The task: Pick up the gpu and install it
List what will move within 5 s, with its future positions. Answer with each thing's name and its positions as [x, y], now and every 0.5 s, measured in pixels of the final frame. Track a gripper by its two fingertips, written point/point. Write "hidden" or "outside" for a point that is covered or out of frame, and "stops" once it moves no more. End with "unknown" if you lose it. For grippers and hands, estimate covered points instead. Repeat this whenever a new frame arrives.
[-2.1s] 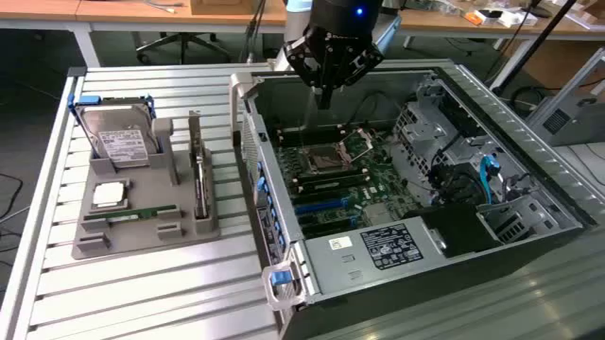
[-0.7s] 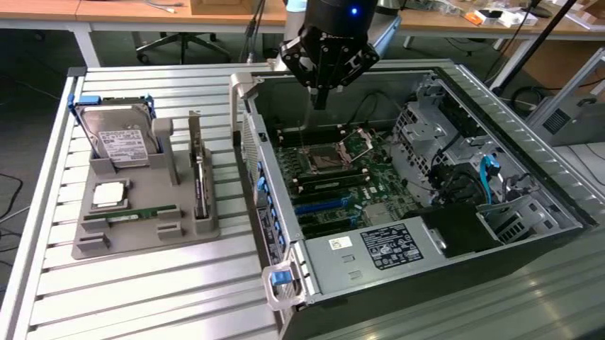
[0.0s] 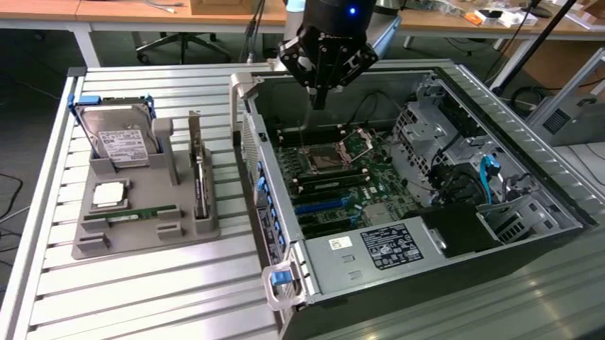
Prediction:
gripper: [317, 102]/[316, 102] [315, 102]/[315, 102] [313, 103]/[313, 103] [311, 103]/[311, 103] [310, 103]/[310, 103] [307, 103]/[307, 103] [305, 103]/[305, 103] [303, 103]/[303, 103] [301, 104]/[301, 104] stops

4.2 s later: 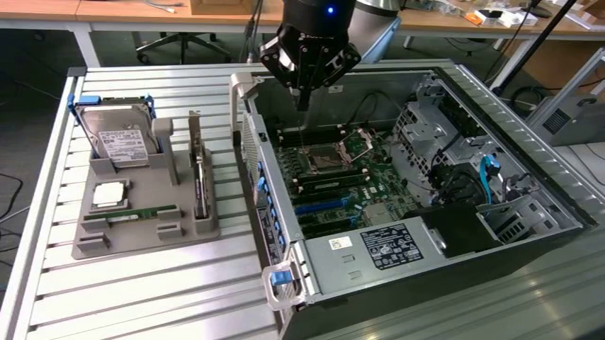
gripper: [301, 104]/[300, 104] [298, 104]/[298, 104] [297, 104]/[296, 104] [295, 104]/[295, 104] [293, 104]/[293, 104] [292, 104]/[291, 104] [290, 105]/[289, 105] [288, 105]/[288, 105] [286, 105]/[286, 105] stops

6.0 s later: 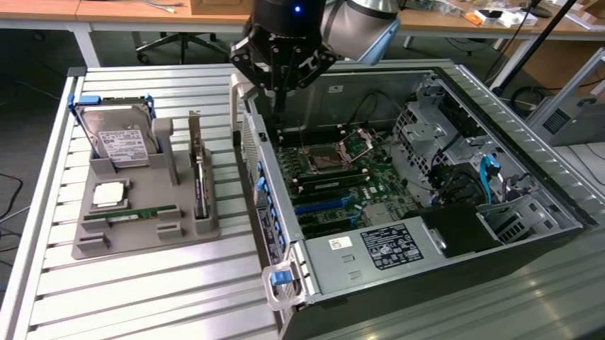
gripper: [278, 106]/[277, 106] [276, 106]/[275, 106] [274, 106]/[273, 106] [272, 106]/[271, 106] [270, 106]/[269, 106] [268, 106]/[268, 106] [266, 106]/[266, 106] [264, 107]/[264, 107] [262, 107]/[262, 107] [259, 107]/[259, 107] [257, 107]/[256, 107]

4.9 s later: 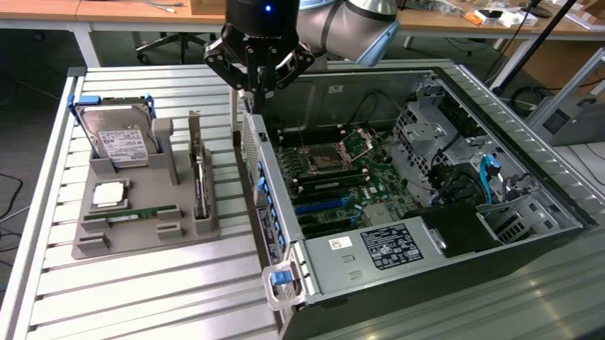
gripper: [257, 107]/[257, 107] [255, 107]/[255, 107] [252, 108]/[252, 108] [249, 108]/[249, 108] [247, 108]/[247, 108] [245, 108]/[244, 108] [242, 109]/[242, 109] [240, 109]/[239, 109] [238, 109]/[237, 109] [235, 109]/[235, 109] [233, 109]/[232, 109]

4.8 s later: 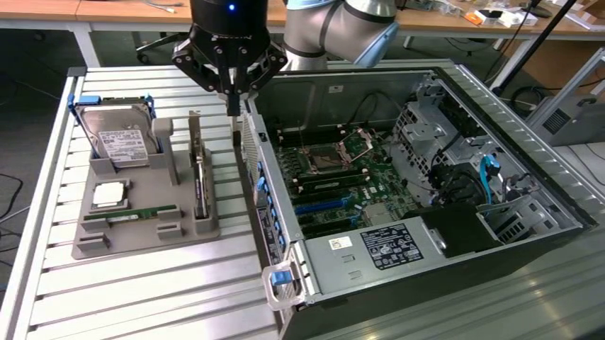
gripper: [233, 109]/[233, 109] [231, 109]/[231, 109] [229, 110]/[228, 110] [225, 110]/[225, 110] [221, 110]/[221, 110] [219, 110]/[218, 110] [217, 111]/[216, 111] stops

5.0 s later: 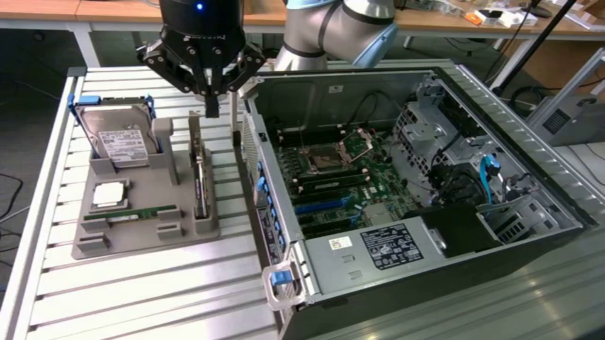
gripper: [213, 111]/[212, 111] [212, 111]/[211, 111] [210, 111]/[210, 111] [209, 111]/[208, 111] [205, 112]/[204, 112] [202, 112]/[201, 112] [199, 112]/[199, 112] [197, 112]/[197, 112] stops

